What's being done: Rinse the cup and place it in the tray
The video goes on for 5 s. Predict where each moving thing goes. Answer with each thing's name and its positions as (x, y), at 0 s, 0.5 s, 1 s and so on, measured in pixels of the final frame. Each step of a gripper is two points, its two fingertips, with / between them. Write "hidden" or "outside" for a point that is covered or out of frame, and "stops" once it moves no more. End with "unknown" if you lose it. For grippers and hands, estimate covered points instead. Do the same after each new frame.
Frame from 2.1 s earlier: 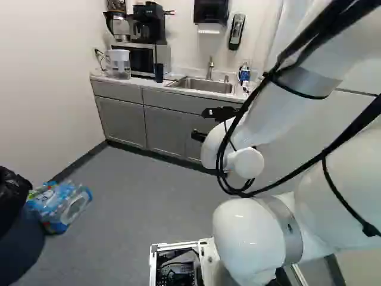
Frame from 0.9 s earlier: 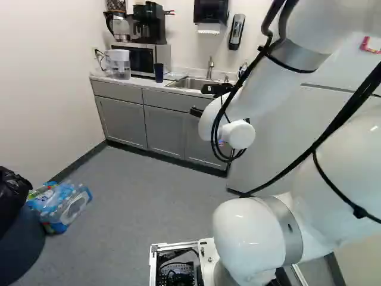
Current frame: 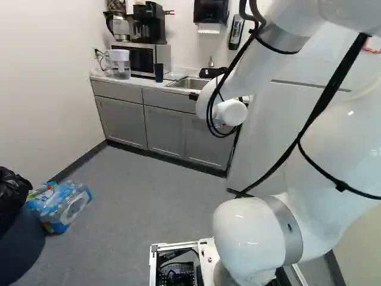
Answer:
robot gripper: (191, 94)/(222, 99) (190, 86)/(220, 91) (189, 78)/(218, 83) (189, 71)/(217, 75) (188, 66)/(215, 70) (188, 60)/(214, 64) (188, 54)/(214, 58) stops

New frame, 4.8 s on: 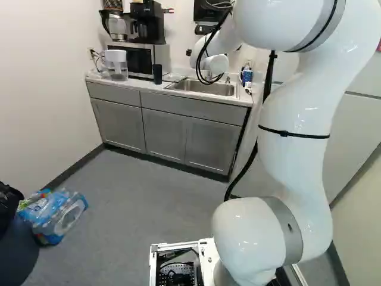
dark blue cup: (157, 74) (156, 76) (154, 77) (152, 79) (150, 81) (149, 83) (148, 85) (148, 87) stops

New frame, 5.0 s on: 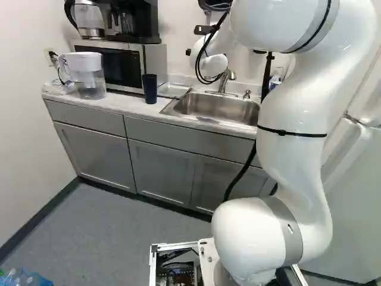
robot gripper: (188, 52)/(213, 55) (188, 53)/(212, 57) (188, 54)/(211, 58) (189, 59)/(212, 62) (190, 64)/(213, 67) (193, 66)/(216, 69) (194, 67)/(218, 70) (196, 67)/(220, 70) (199, 66)/(222, 69) (201, 66)/(225, 69) (203, 66)/(227, 69)

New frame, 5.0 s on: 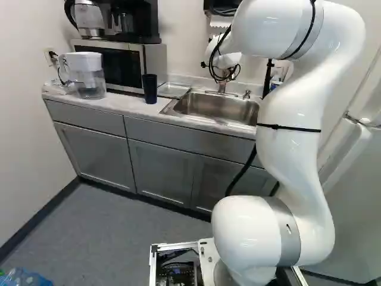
robot gripper: (203, 66)/(227, 69) (203, 63)/(227, 66) (203, 60)/(227, 63) (203, 58)/(227, 61) (203, 57)/(226, 60) (203, 58)/(226, 61) (199, 60)/(224, 63) (196, 63)/(222, 66) (192, 65)/(220, 68) (197, 75)/(225, 78) (201, 85)/(231, 88)

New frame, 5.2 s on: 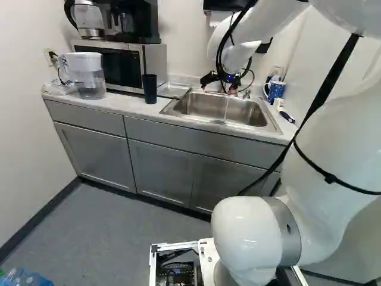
robot gripper: (203, 89)/(233, 92) (208, 92)/(239, 95) (208, 92)/(239, 95) (207, 92)/(237, 95) (198, 92)/(229, 95) (188, 92)/(219, 94) (179, 92)/(210, 93) (169, 93)/(201, 93) (160, 93)/(191, 92) (152, 93)/(184, 91) (150, 95)/(181, 94)

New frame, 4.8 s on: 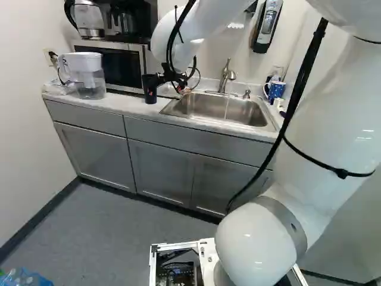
dark blue cup: (150, 89) (150, 89) (150, 89) (150, 89) (150, 89) (150, 89) (150, 89) (150, 89) (152, 87) (157, 82) (163, 77)
robot gripper: (150, 94)/(182, 92) (149, 96)/(180, 97) (148, 96)/(177, 99) (144, 92)/(172, 100) (143, 89)/(168, 96) (140, 88)/(166, 93) (139, 87)/(165, 92) (141, 87)/(162, 91) (146, 86)/(160, 88) (151, 81)/(166, 83) (156, 76)/(171, 78)

